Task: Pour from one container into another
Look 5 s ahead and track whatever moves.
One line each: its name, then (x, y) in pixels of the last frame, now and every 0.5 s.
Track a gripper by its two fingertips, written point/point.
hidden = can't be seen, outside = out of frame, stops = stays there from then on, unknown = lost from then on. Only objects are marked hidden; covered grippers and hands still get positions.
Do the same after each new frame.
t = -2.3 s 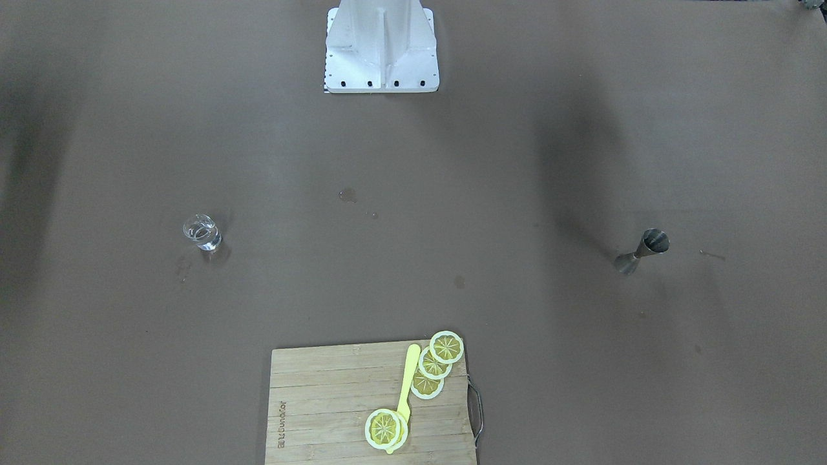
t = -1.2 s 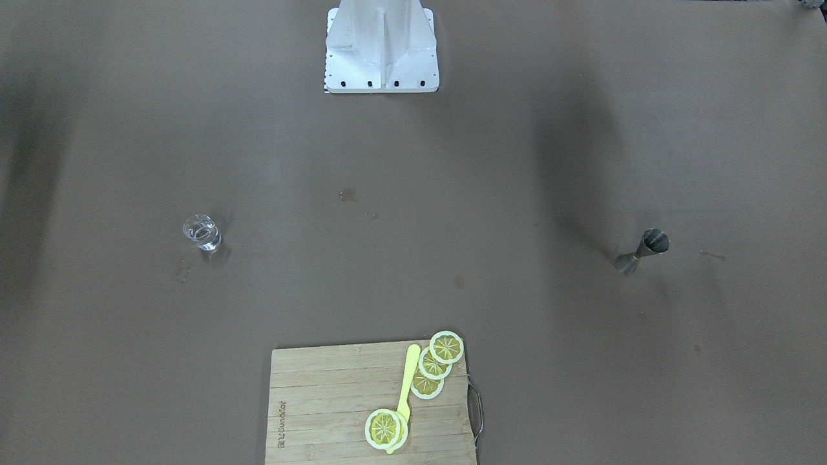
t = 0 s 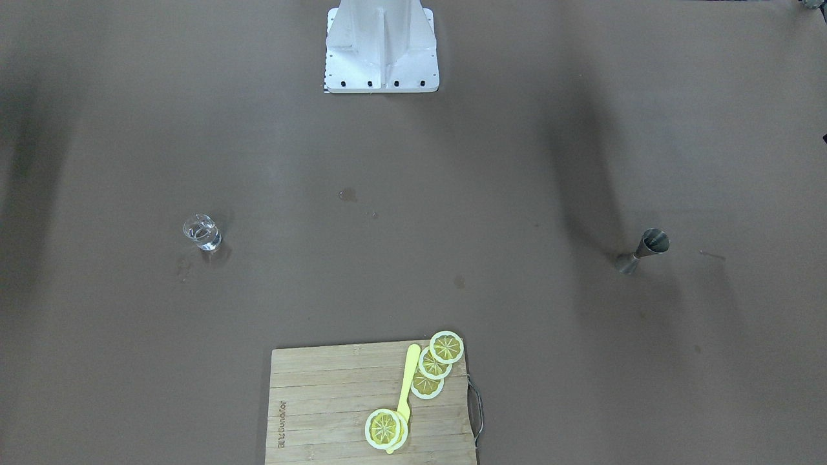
robot's left gripper: outside/(826, 142) outside outside outside/(819, 155) (824, 182)/(768, 160) (785, 191)/(731, 171) (747, 193)/(697, 174) (733, 195)/(684, 177) (727, 209)/(678, 194) (699, 213)/(652, 203) (689, 208)/(644, 207)
robot's right gripper: outside outside outside outside outside outside outside outside (51, 234)/outside (79, 223)/(37, 265) (93, 213)/(62, 259)

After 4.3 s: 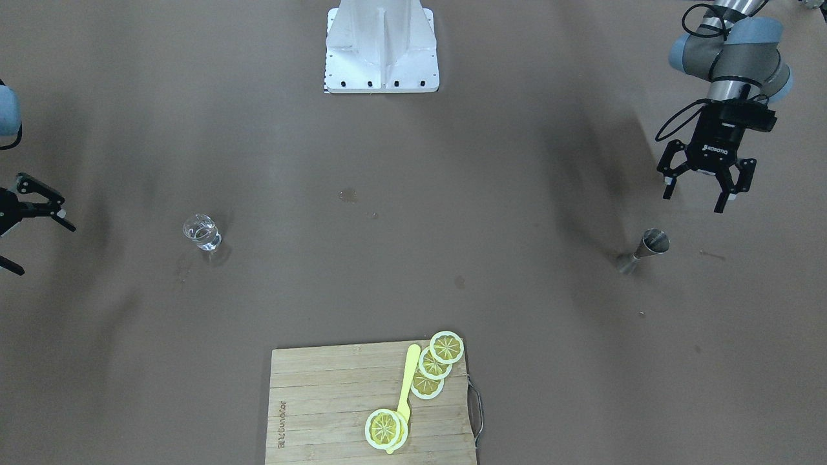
steel double-cone jigger: (642, 251) (642, 251) (642, 251) (642, 251) (642, 251) (642, 251) (642, 251) (642, 251) (630, 243) (616, 233) (583, 222)
robot's left gripper: (716, 213)/(668, 200) (691, 211)/(646, 206) (693, 205)/(649, 209) (680, 208)/(637, 214) (660, 222)/(620, 230) (661, 244)/(623, 255) (668, 260)/(634, 273) (662, 263)/(633, 275) (653, 268)/(639, 274) (635, 261)/(626, 263) (582, 249)/(570, 249)
robot's right gripper: (72, 230)/(25, 269) (85, 215)/(51, 260) (98, 213)/(68, 259) (115, 209)/(92, 255) (143, 209)/(128, 253) (161, 220)/(149, 263) (171, 222)/(160, 264) (178, 227)/(166, 268) (191, 221)/(182, 261) (197, 217)/(190, 255) (199, 214)/(193, 252)

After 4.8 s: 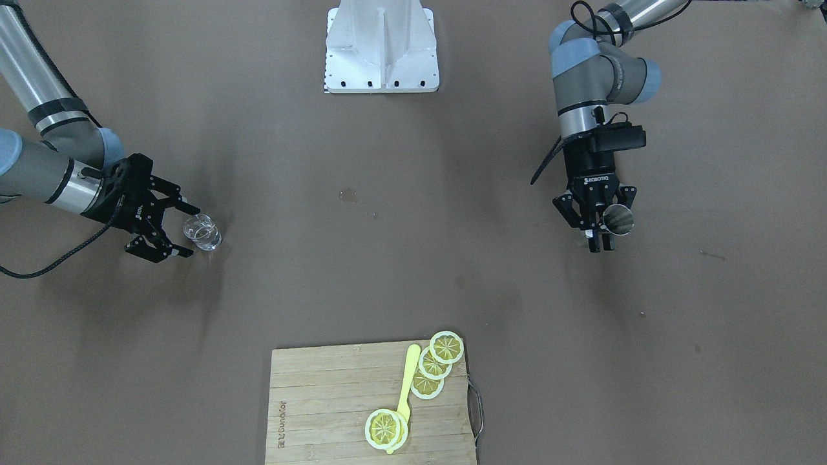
small clear glass cup: (203, 232) (203, 232) (203, 232) (202, 232) (202, 231) (197, 235) (189, 242) (179, 254) (173, 264) (192, 246) (225, 219)
steel double-cone jigger: (607, 227) (543, 213) (478, 199) (438, 187) (419, 176) (407, 169) (397, 164) (393, 162) (394, 164) (390, 163) (382, 162)
robot's left gripper: (610, 252)/(600, 254) (519, 238)/(507, 238) (465, 231)/(454, 229) (442, 212)/(430, 210) (421, 202)/(410, 199) (402, 199)/(392, 196) (393, 194)/(383, 191) (391, 192)/(381, 189) (392, 194)/(383, 191) (385, 192)/(375, 188) (371, 191)/(361, 187)
robot's right gripper: (198, 215)/(192, 253) (202, 212)/(196, 249) (204, 210)/(198, 248) (208, 214)/(203, 250) (211, 220)/(207, 250) (212, 225)/(210, 246) (208, 230)/(204, 252) (188, 252)/(183, 276) (184, 261)/(176, 287) (207, 242)/(199, 268) (240, 209)/(234, 235)

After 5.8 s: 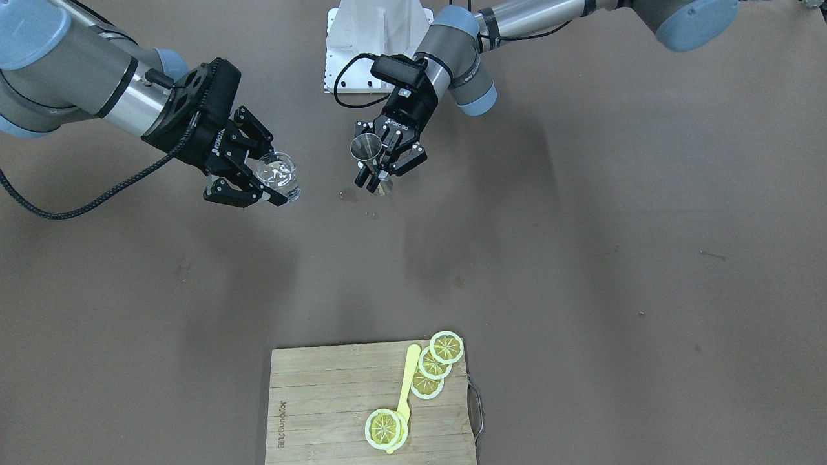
small clear glass cup: (278, 177) (290, 156) (302, 145) (313, 136) (319, 132) (328, 129) stops
robot's right gripper: (290, 175)/(284, 202) (302, 156)/(296, 183) (311, 137)/(304, 164) (321, 136)/(315, 162) (324, 134)/(318, 159) (332, 129)/(326, 154) (334, 130)/(329, 155) (333, 134)/(327, 158) (330, 132)/(325, 157) stops

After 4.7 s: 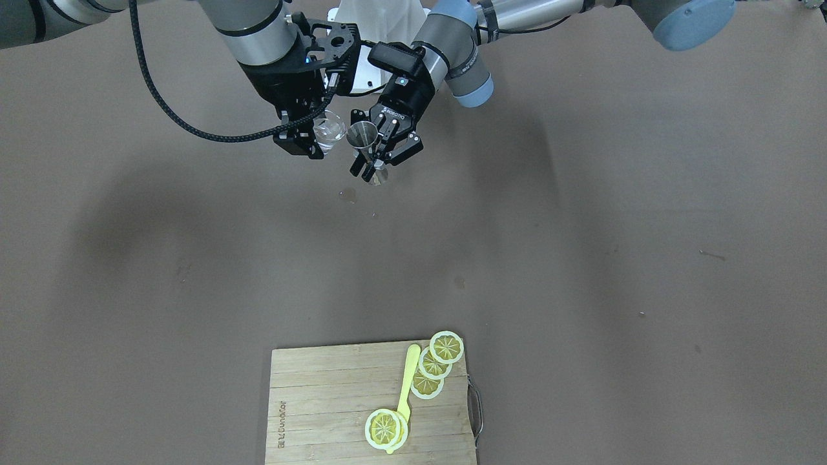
small clear glass cup: (328, 130) (331, 128) (334, 125) (336, 125) (339, 124) (341, 124) (342, 122) (342, 119) (323, 108) (301, 95) (277, 95)
steel double-cone jigger: (367, 150) (367, 150) (367, 150) (368, 150) (369, 151) (369, 151) (368, 149) (366, 148) (366, 147) (366, 146) (385, 146)
robot's right gripper: (324, 132)/(319, 157) (324, 129)/(319, 154) (325, 126)/(320, 151) (327, 127)/(323, 153) (333, 129)/(330, 155) (330, 127)/(327, 153) (335, 126)/(333, 152) (330, 123)/(329, 149) (317, 108)/(316, 135) (296, 95)/(294, 122) (277, 93)/(275, 119)

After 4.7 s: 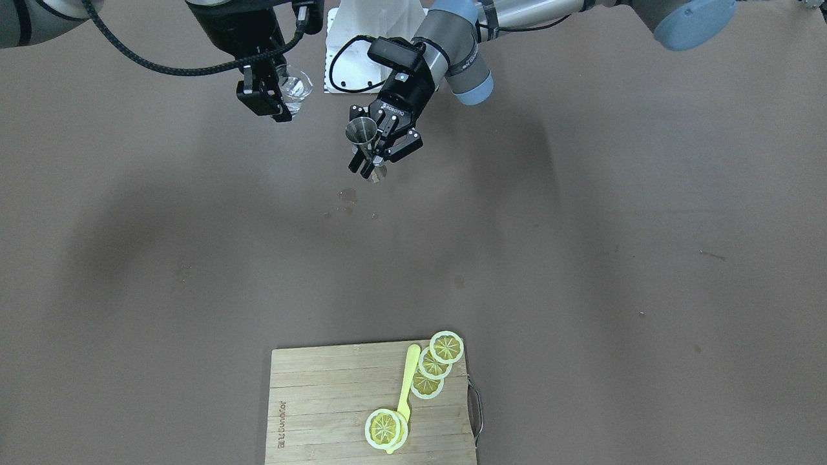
small clear glass cup: (293, 90) (268, 97) (244, 105) (217, 126) (196, 159) (177, 198) (159, 237) (158, 273) (170, 299) (191, 301) (206, 303)
steel double-cone jigger: (366, 146) (395, 145) (427, 147) (482, 178) (547, 194) (615, 205) (683, 215) (695, 213) (684, 208) stops
robot's left gripper: (362, 177)/(352, 172) (376, 180)/(367, 176) (419, 178)/(409, 173) (464, 199)/(454, 195) (572, 252)/(560, 247) (640, 256)/(627, 251) (682, 245)/(670, 242) (702, 243)/(690, 241) (676, 230)/(665, 229) (676, 223)/(667, 224) (684, 226)/(675, 228)
robot's right gripper: (288, 93)/(286, 120) (271, 95)/(270, 121) (247, 107)/(245, 132) (224, 123)/(222, 147) (208, 156)/(206, 179) (184, 198)/(181, 223) (163, 232)/(159, 257) (171, 267)/(166, 293) (182, 293)/(174, 319) (203, 297)/(194, 322) (219, 295)/(210, 319)

